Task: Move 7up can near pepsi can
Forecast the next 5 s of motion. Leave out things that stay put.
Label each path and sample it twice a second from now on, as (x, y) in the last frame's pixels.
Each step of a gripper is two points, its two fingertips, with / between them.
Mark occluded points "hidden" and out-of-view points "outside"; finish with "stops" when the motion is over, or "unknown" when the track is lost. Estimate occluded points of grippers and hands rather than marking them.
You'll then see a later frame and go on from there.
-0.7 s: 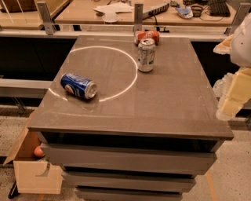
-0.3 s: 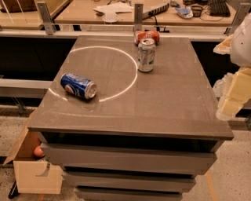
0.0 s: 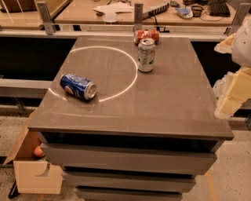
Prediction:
silver 7up can: (146, 55) (146, 55) (146, 55) (146, 55) (146, 55) (146, 55) (146, 55) (146, 55) (141, 52) (133, 49) (124, 52)
robot gripper: (219, 115)/(215, 49) (211, 117)/(219, 59) (193, 100)/(214, 53) (182, 90)/(207, 48) (170, 83)/(199, 47) (158, 78)/(189, 47) (146, 72)/(175, 45) (136, 65)/(156, 46) (129, 58)/(144, 45) (122, 56)/(136, 42) (113, 60)/(127, 44)

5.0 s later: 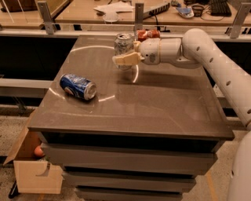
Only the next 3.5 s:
silver 7up can: (124, 52) (115, 55) (105, 62) (96, 69) (97, 69) (102, 67) (109, 69) (109, 69)
robot gripper: (113, 60)/(127, 44) (104, 63)/(119, 46) (93, 71)/(108, 53) (84, 79)/(99, 61) (85, 78)/(100, 60) (90, 76)/(107, 54) (97, 77)/(122, 43) (115, 73)/(147, 41)

